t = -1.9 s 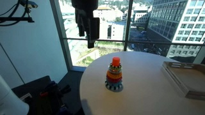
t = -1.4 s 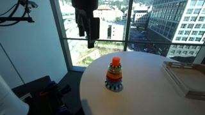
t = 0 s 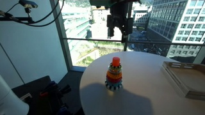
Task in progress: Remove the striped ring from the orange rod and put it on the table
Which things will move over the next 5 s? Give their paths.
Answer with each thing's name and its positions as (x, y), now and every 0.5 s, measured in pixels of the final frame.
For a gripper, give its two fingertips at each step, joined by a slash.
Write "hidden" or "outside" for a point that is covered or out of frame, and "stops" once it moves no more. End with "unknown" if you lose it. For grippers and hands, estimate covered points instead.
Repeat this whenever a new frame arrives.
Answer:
gripper: (122, 43)/(112, 37) (118, 52)/(109, 46) (116, 61)/(107, 55) (116, 63)/(107, 56) (118, 66)/(110, 59) (117, 67)/(109, 60) (116, 68)/(109, 60) (116, 69)/(109, 61) (119, 68)/(112, 60) (119, 68)/(112, 61) (119, 67)/(114, 62)

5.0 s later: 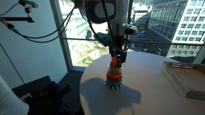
black and white striped ring: (116, 64) (119, 60) (123, 55) (127, 63) (125, 77) (121, 90) (123, 99) (122, 102) (119, 100) stops
gripper: (119, 67)/(114, 62) (122, 63)/(117, 58) (127, 58)/(121, 52) (131, 66)/(125, 59) (127, 82)/(123, 73) (124, 97)/(119, 87) (126, 105)/(121, 95) (128, 108)/(122, 96) (130, 107)/(121, 92) (124, 97)/(115, 84) (121, 81)/(111, 70)

